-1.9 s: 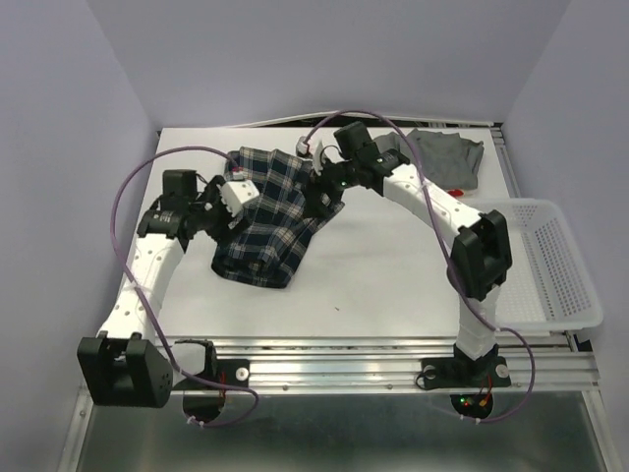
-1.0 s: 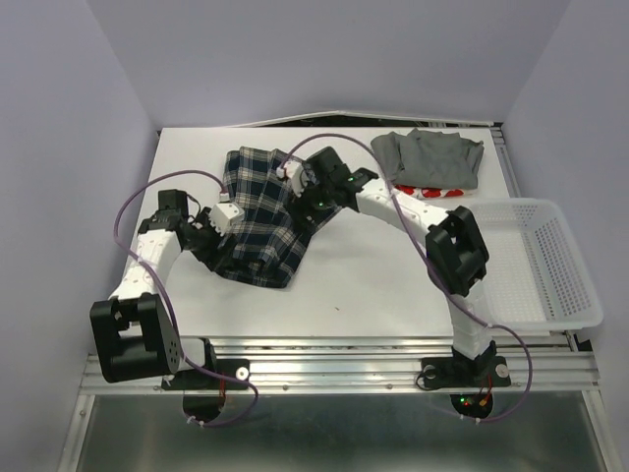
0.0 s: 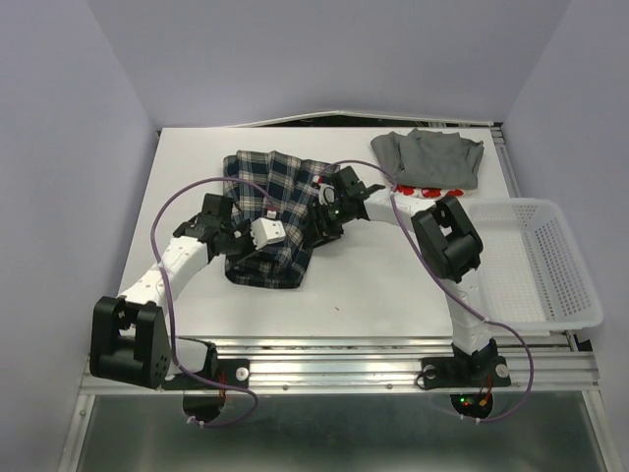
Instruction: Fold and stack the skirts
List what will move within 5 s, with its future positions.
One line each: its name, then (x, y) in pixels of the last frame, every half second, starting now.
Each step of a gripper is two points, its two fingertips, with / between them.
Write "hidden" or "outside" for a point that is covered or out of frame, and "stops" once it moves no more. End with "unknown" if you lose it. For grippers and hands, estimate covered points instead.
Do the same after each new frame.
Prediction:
dark plaid skirt: (273, 214) (276, 215) (278, 216) (278, 216) (278, 216) (277, 216) (276, 217) (272, 219) (269, 226) (269, 230) (275, 239)
robot's left gripper: (256, 253)/(256, 253) (275, 270)/(275, 270) (277, 269)/(277, 270) (277, 269)/(277, 269) (273, 266)/(274, 273) (261, 264)/(264, 292) (267, 257)/(269, 280) (267, 272)/(267, 272) (262, 286)/(262, 286) (265, 275)/(265, 275) (266, 250)/(266, 251)
robot's right gripper: (303, 247)/(311, 247) (307, 249)/(315, 249) (314, 204)/(322, 207) (286, 216)/(290, 220) (302, 263)/(304, 264) (301, 262)/(303, 263) (301, 263)/(302, 263) (300, 261)/(302, 262) (288, 184)/(293, 186) (243, 221)/(246, 224) (256, 267)/(260, 268)

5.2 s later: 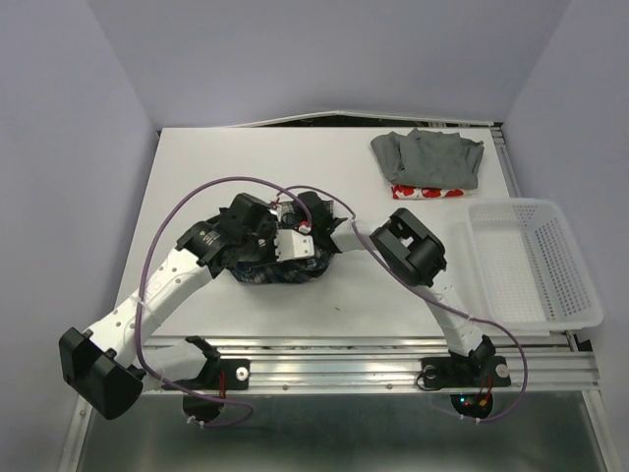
dark plaid skirt: (277, 243) (285, 238) (290, 247) (294, 257) (296, 261) (294, 253) (292, 247) (290, 245) (287, 242) (285, 234) (285, 233)
robot's left gripper: (267, 251)/(267, 251) (271, 261)/(271, 262) (279, 252)/(279, 253) (286, 236)/(287, 238) (289, 241)/(289, 242) (287, 230)/(291, 242) (284, 183)/(297, 207) (290, 226)/(294, 230) (278, 228)/(291, 232) (235, 152)/(262, 179) (276, 216)/(288, 244)
robot's right gripper: (257, 268)/(261, 269) (272, 167)/(279, 165) (283, 214)/(287, 213) (280, 241)/(283, 241) (276, 222)/(286, 221) (337, 154)/(351, 158) (333, 174)/(343, 170) (308, 246)/(318, 242) (309, 249)/(319, 247) (313, 225)/(331, 221) (341, 255)/(363, 261)

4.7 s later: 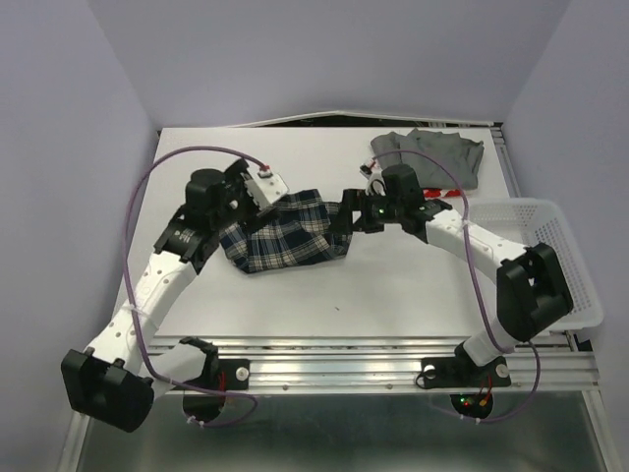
dark plaid skirt: (285, 234) (285, 232) (284, 232) (284, 231) (283, 229) (283, 228) (287, 218) (314, 189) (345, 156) (365, 137) (380, 124)
robot's left gripper: (248, 177)/(269, 207) (292, 241)/(300, 272) (295, 241)/(301, 266) (302, 250)/(304, 259) (306, 253)/(306, 254) (305, 254)/(305, 255) (300, 234)/(304, 247) (281, 203)/(293, 220) (282, 208)/(295, 224) stops
robot's right gripper: (328, 231)/(350, 230) (343, 256)/(362, 269) (337, 247)/(349, 268) (321, 245)/(334, 265) (312, 233)/(324, 250) (302, 233)/(311, 240) (302, 229)/(305, 228) (343, 186)/(347, 184) (367, 148)/(371, 146) (384, 137)/(389, 135) (396, 112)/(401, 111)

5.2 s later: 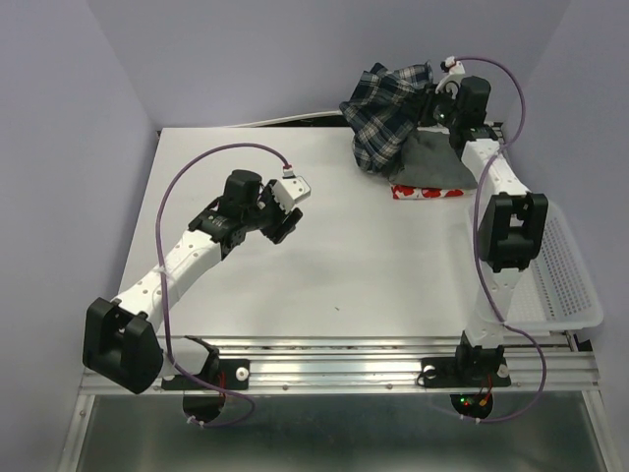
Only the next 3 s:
dark plaid skirt: (386, 118) (421, 127) (430, 139) (433, 144) stops
robot's left gripper: (283, 210)/(296, 227) (284, 212)/(296, 229) (285, 217)/(297, 233) (283, 215)/(296, 232) (279, 211)/(293, 228) (273, 209)/(287, 225) (260, 206)/(282, 226)
robot's right gripper: (402, 107)/(407, 106) (446, 121)/(449, 122) (455, 157)/(462, 163) (469, 140)/(491, 153) (474, 121)/(488, 125) (458, 161)/(474, 167) (459, 139)/(484, 146)

